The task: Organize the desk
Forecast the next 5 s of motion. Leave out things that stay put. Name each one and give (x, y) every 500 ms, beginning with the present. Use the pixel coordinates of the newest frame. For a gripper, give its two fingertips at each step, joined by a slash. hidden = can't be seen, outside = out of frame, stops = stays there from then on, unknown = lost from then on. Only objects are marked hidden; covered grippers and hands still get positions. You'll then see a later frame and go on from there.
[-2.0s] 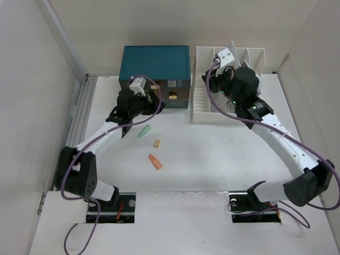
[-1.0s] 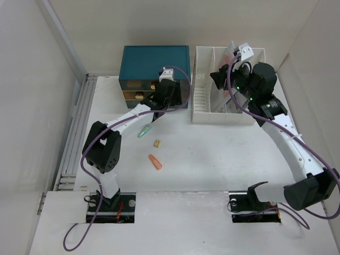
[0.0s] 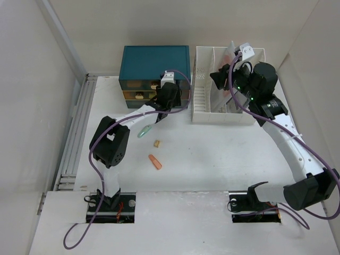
small clear drawer: (173, 95) (173, 95) (173, 95) (173, 96) (173, 103) (173, 105) stops
robot's left gripper: (167, 98)/(176, 97) (168, 100)/(177, 99) (169, 97)/(177, 96) (170, 98)/(176, 97) (170, 109)/(177, 108) (164, 117)/(180, 114) (169, 110)/(170, 110) (104, 105)/(105, 104) (89, 119)/(106, 111) (92, 118)/(110, 111) (92, 118)/(109, 111)
robot's right gripper: (211, 73)/(218, 69) (211, 73)/(218, 69) (211, 73)/(218, 70) (210, 74)/(218, 70) (209, 75)/(216, 71) (208, 75)/(215, 71) (196, 91)/(202, 79) (174, 132)/(171, 121) (160, 147)/(158, 139) (157, 147)/(156, 138) (158, 150)/(156, 141)

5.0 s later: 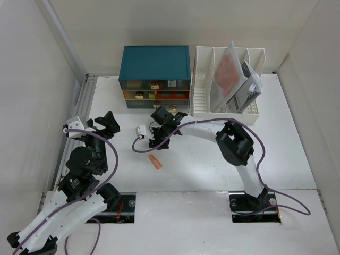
robot's right gripper: (158, 150)/(156, 141) (157, 150)/(156, 139) (156, 148)/(156, 137) (156, 146)/(156, 141) (157, 146)/(156, 142) (151, 126)/(151, 121) (164, 103)/(166, 98) (171, 98)/(174, 94) (173, 99)/(176, 95) (171, 101)/(177, 93) (171, 102)/(171, 102)

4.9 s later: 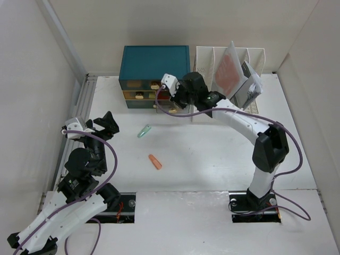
small clear drawer: (173, 106) (173, 106) (173, 100) (173, 97) stops
robot's left gripper: (91, 119)/(109, 111) (91, 119)/(109, 111) (91, 119)/(109, 111) (91, 119)/(109, 111) (91, 119)/(109, 111) (112, 111)/(132, 108) (145, 101)/(159, 99) (151, 104)/(160, 103) (152, 110)/(161, 109) (156, 107)/(165, 104) (155, 110)/(165, 107)
robot's right gripper: (171, 100)/(171, 100) (170, 114)/(170, 114) (178, 103)/(178, 103) (181, 96)/(181, 96) (182, 95)/(182, 95) (172, 108)/(177, 89) (201, 73)/(219, 59) (198, 76)/(214, 63) stops

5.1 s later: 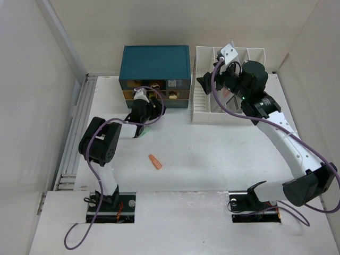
wide clear drawer: (157, 104) (157, 104) (157, 104) (157, 103) (157, 107) (156, 112) (156, 114) (157, 113) (157, 110) stops
robot's left gripper: (155, 110)/(165, 107) (153, 111)/(161, 108) (153, 108)/(162, 104) (155, 105)/(160, 103) (154, 114)/(159, 112) (154, 122)/(158, 120) (154, 125)/(158, 123) (154, 128)/(159, 126) (153, 119)/(160, 115) (146, 120)/(160, 114) (101, 110)/(118, 99)
robot's right gripper: (197, 77)/(212, 64) (196, 78)/(212, 65) (196, 78)/(211, 66) (196, 79)/(211, 66) (195, 79)/(210, 66) (194, 80)/(209, 67) (193, 81)/(207, 68) (193, 81)/(207, 68) (193, 82)/(207, 69) (187, 101)/(194, 82) (171, 125)/(170, 117)

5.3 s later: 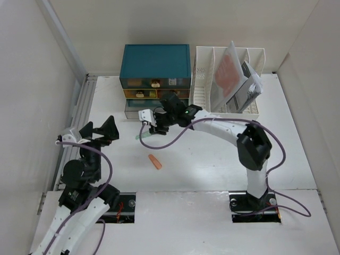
green highlighter: (143, 135) (143, 135) (143, 135) (144, 134) (144, 131) (144, 128) hidden hidden hidden (172, 113) (172, 113)
robot's right gripper: (151, 133)/(150, 126) (148, 129)/(148, 120) (151, 138)/(151, 129) (148, 138)/(147, 129) (149, 142)/(148, 138) (149, 125)/(149, 121) (165, 101)/(166, 97) (168, 105)/(171, 96) (157, 130)/(159, 120) (158, 155)/(163, 147) (151, 163)/(156, 155)

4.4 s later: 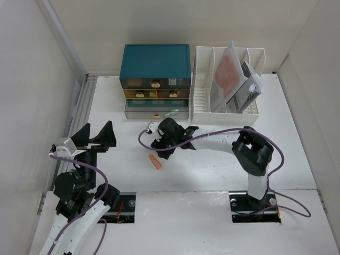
orange highlighter: (155, 162) (155, 162) (155, 162) hidden hidden hidden hidden (177, 117) (177, 116) hidden hidden
robot's right gripper: (159, 156)/(164, 148) (151, 161)/(157, 154) (151, 163)/(158, 156) (153, 157)/(155, 154) (155, 113)/(157, 110) (168, 107)/(169, 104) (169, 110)/(170, 105) (163, 110)/(163, 110) (166, 123)/(166, 123) (171, 106)/(171, 106) (175, 99)/(175, 99)

